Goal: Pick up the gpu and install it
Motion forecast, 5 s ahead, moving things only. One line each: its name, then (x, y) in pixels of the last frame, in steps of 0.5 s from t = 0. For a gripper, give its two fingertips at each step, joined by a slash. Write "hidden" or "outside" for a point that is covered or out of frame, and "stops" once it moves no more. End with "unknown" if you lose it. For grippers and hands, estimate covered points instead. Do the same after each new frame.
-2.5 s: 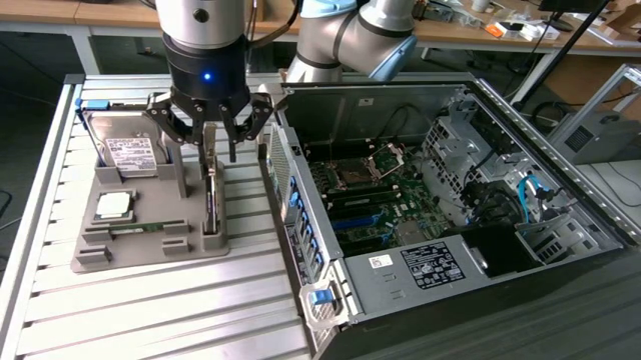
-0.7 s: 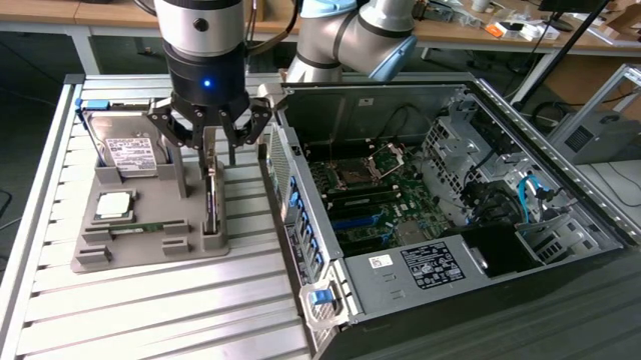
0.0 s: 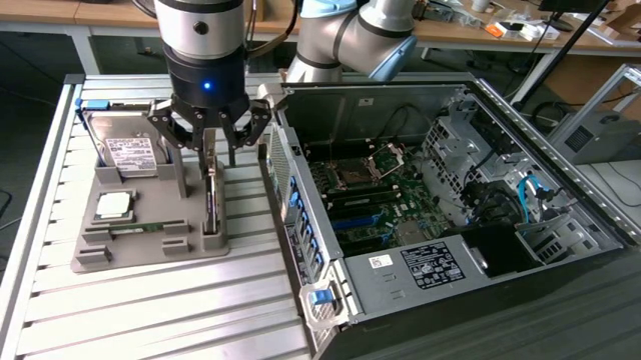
gripper: (230, 161)/(204, 163) (229, 163)/(204, 164) (229, 164)/(204, 165) (229, 166)/(204, 167) (229, 167)/(204, 169) (229, 169)/(204, 171) (229, 171)/(204, 172) (229, 172)/(204, 174) stops

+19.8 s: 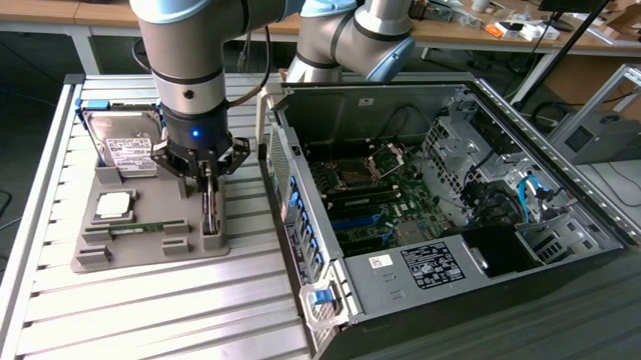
graphics card: (208, 185) (208, 184) (208, 182) (207, 181) (207, 178) (206, 174) (206, 172) (205, 169) (205, 167) (204, 164) (204, 161)
gripper: (212, 186)/(201, 186) (212, 185)/(201, 186) (212, 182)/(201, 183) (212, 180)/(200, 180) (212, 177)/(200, 178) (211, 175)/(200, 175) (211, 172)/(200, 173) (211, 169)/(199, 170) (211, 167)/(199, 167) (211, 164)/(199, 164) (210, 161)/(198, 161)

